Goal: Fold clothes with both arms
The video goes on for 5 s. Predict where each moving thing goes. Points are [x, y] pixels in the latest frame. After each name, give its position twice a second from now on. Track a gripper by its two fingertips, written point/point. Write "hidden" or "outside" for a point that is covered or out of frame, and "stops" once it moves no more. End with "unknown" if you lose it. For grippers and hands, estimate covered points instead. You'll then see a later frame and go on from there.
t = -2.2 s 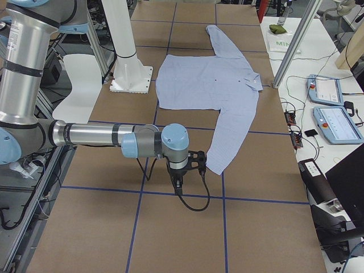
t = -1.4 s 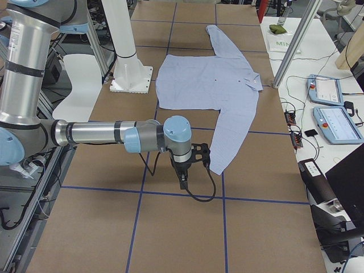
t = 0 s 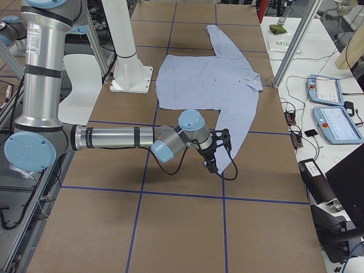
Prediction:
light blue long-sleeved shirt: [214, 89] [214, 89] [214, 89] [214, 89] [214, 89] [214, 89] [214, 89] [214, 88] [213, 86] [212, 83] [210, 81]
robot's right gripper: [214, 152]/[216, 170] [214, 152]/[213, 167] [214, 154]/[212, 163] [212, 157]/[211, 164] [211, 160]/[209, 167] [210, 160]/[209, 167] [211, 160]/[210, 164] [211, 151]/[211, 151] [227, 115]/[227, 115] [231, 79]/[231, 79] [226, 63]/[226, 63]

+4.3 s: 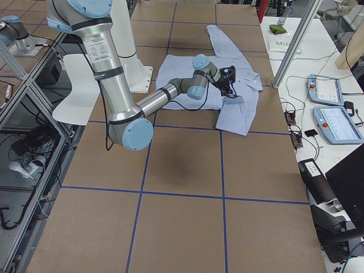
robot's left gripper: outside outside outside outside outside outside outside [213, 2]/[209, 6] [210, 10]/[207, 13] [208, 17]/[206, 20] [209, 23]/[207, 26]
robot's right gripper: [231, 94]/[231, 94] [229, 68]/[229, 68] [223, 59]/[223, 59] [222, 56]/[222, 56] [220, 54]/[220, 55] [224, 50]/[223, 56] [237, 60]/[237, 68] [238, 80]/[241, 91] [234, 108]/[241, 122] [232, 117]/[239, 132] [231, 118]/[238, 132]

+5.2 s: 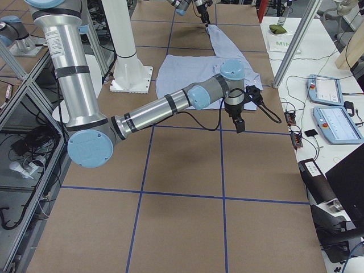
robot's left gripper: [209, 25]/[207, 28] [209, 27]/[207, 29] [209, 28]/[209, 29] [210, 29]/[210, 29] [215, 29]/[215, 29] [224, 42]/[224, 42] [222, 60]/[222, 61] [214, 72]/[214, 72] [213, 78]/[212, 79] [210, 73]/[206, 77] [199, 58]/[193, 62]
robot's right gripper: [231, 117]/[239, 132] [232, 116]/[239, 131] [232, 116]/[240, 130] [233, 116]/[240, 131] [232, 117]/[239, 132] [231, 119]/[237, 134] [230, 120]/[237, 135] [230, 119]/[236, 135] [230, 119]/[236, 135] [230, 114]/[235, 129] [211, 98]/[212, 112]

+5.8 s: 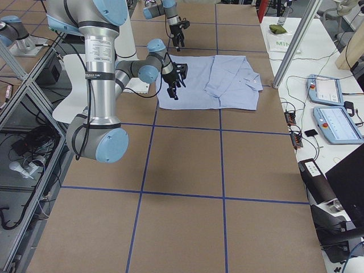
robot's left gripper: [184, 48]/[180, 52] [175, 52]/[173, 57] [172, 55]/[170, 59] [169, 56]/[168, 60] [168, 56]/[168, 59] [168, 56]/[168, 59] [168, 58]/[168, 58] stops
robot's right gripper: [180, 88]/[178, 99] [177, 88]/[175, 100] [177, 88]/[175, 100] [177, 89]/[175, 100] [177, 89]/[174, 100] [177, 89]/[174, 100] [176, 90]/[174, 101] [174, 95]/[171, 106] [168, 98]/[163, 109] [166, 101]/[162, 109] [165, 103]/[162, 110]

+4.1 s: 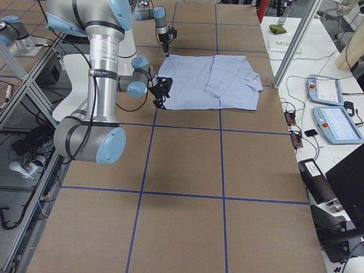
light blue long-sleeved shirt: [207, 83] [207, 83] [207, 83] [207, 83] [207, 82] [207, 82] [202, 80] [195, 76] [201, 81] [206, 85] [207, 85]
robot's left gripper: [169, 57]/[169, 57] [170, 57]/[170, 57] [170, 57]/[170, 57] [170, 57]/[170, 57] [170, 57]/[170, 57] [170, 55]/[170, 55] [163, 42]/[163, 42] [159, 26]/[159, 27] [182, 38]/[182, 38] [205, 40]/[205, 40] [217, 52]/[217, 52]
robot's right gripper: [167, 99]/[162, 109] [166, 102]/[162, 109] [165, 103]/[161, 110] [163, 104]/[161, 109] [162, 106]/[161, 107] [162, 101]/[162, 101] [154, 81]/[154, 81] [158, 70]/[158, 70] [178, 69]/[178, 69] [204, 77]/[204, 77] [222, 85]/[222, 85]

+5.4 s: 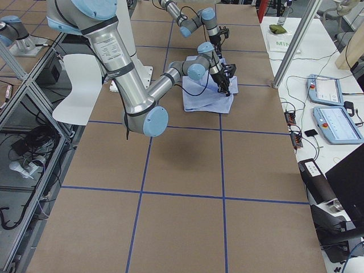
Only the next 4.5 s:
robot's left gripper: [221, 58]/[221, 59] [227, 54]/[227, 54] [229, 53]/[229, 53] [230, 51]/[229, 52] [219, 44]/[215, 48] [203, 51]/[199, 54] [197, 56]/[194, 59] [193, 59]/[192, 61] [192, 58]/[192, 58] [207, 50]/[207, 50]
robot's right gripper: [228, 95]/[228, 95] [232, 97]/[232, 97] [233, 100]/[233, 101] [234, 101]/[233, 104] [232, 94]/[231, 105] stops

